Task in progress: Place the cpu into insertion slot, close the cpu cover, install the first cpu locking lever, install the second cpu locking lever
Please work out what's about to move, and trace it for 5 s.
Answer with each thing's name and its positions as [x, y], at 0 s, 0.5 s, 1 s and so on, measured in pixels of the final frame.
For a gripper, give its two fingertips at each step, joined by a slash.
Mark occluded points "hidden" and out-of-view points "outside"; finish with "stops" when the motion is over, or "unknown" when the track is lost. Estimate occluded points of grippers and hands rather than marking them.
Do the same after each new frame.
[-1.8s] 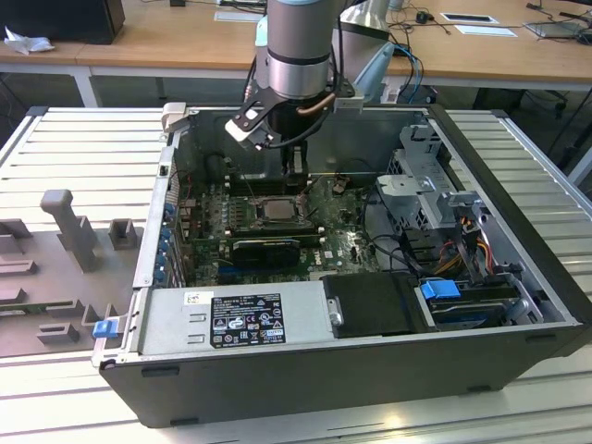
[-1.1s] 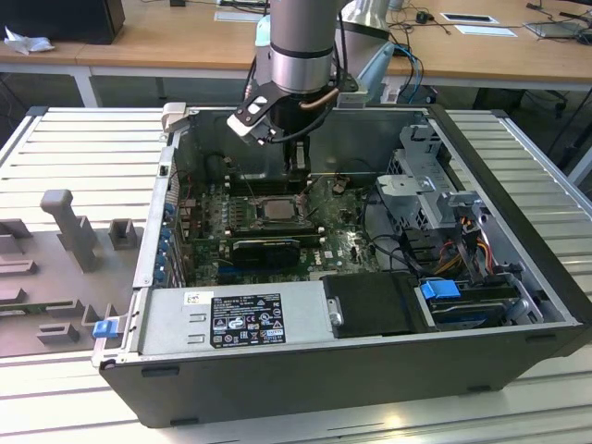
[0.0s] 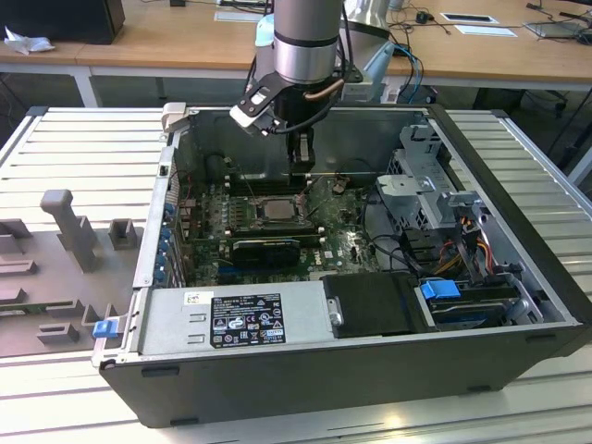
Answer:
gripper: [296, 185]/[296, 184] [299, 182]/[299, 181] [301, 179]/[301, 179] [308, 179]/[308, 178] [314, 178]/[314, 178] [321, 178]/[321, 178] [325, 178]/[325, 178] [329, 178]/[329, 178] [335, 178]/[335, 178] [337, 179]/[337, 179] [338, 187]/[337, 186]

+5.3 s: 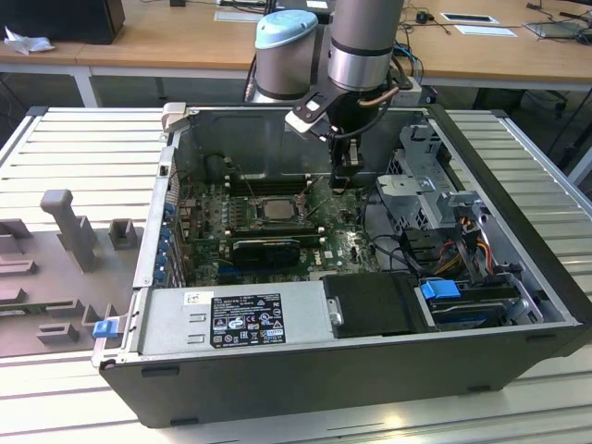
metal CPU cover: [304, 198] [303, 197] [301, 197] [300, 197] [299, 197] [297, 196] [289, 202] [280, 208] stops
bent CPU locking lever: [317, 207] [310, 205] [305, 203] [303, 203] [302, 203] [298, 203] [288, 210] [278, 216] stops
gripper: [336, 188]/[336, 188] [329, 189]/[329, 188] [324, 189]/[324, 189] [322, 189]/[322, 189] [318, 189]/[318, 189] [313, 189]/[313, 189] [307, 190]/[307, 190] [302, 193]/[302, 193] [292, 197]/[291, 197] [283, 197]/[283, 197] [280, 197]/[280, 197]

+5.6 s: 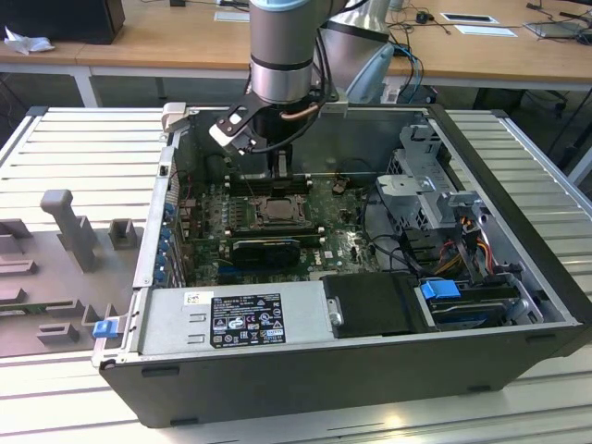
gripper: [278, 197]/[278, 197] [279, 192]/[278, 192] [279, 186]/[279, 186] [279, 178]/[279, 178] [280, 171]/[280, 171] [280, 164]/[280, 164] [280, 165]/[280, 165] [279, 167]/[279, 167] stops

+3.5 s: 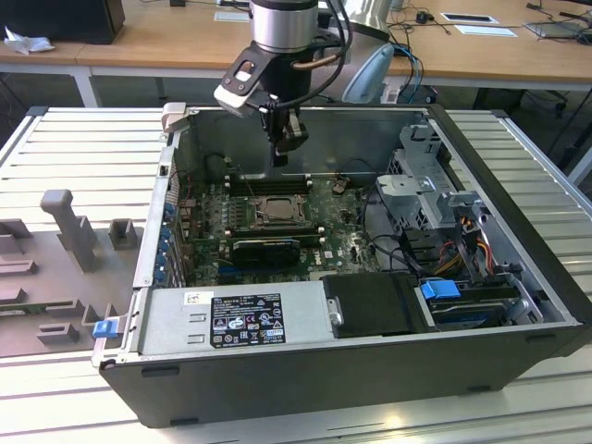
gripper: [279, 167]/[279, 167] [277, 168]/[277, 168] [277, 169]/[277, 168] [277, 169]/[276, 169] [277, 170]/[276, 170] [276, 171]/[276, 171] [276, 172]/[276, 172] [276, 174]/[275, 174] [275, 176]/[275, 176] stops

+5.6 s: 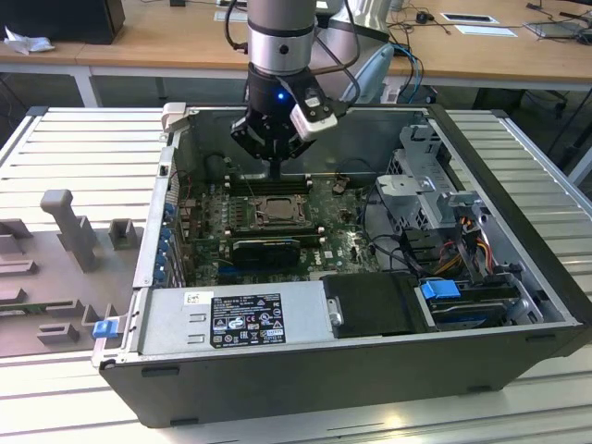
gripper: [275, 179]/[274, 179] [274, 180]/[274, 180] [268, 181]/[267, 181] [258, 181]/[258, 181] [247, 182]/[246, 182] [243, 183]/[242, 184] [237, 184]/[236, 184] [234, 183]/[234, 183] [234, 181]/[234, 181] [235, 177]/[235, 177] [253, 177]/[253, 177]

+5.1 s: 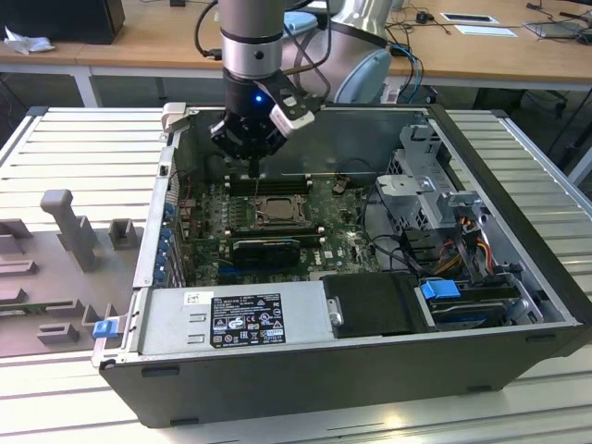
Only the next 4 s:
hooked CPU locking lever: [258, 181] [269, 187] [274, 189] [274, 189] [274, 189] [275, 190] stops
gripper: [255, 177]/[255, 177] [266, 180]/[265, 180] [267, 183]/[266, 183] [270, 183]/[269, 183] [270, 185]/[270, 185] [277, 186]/[277, 186] [282, 188]/[282, 188] stops

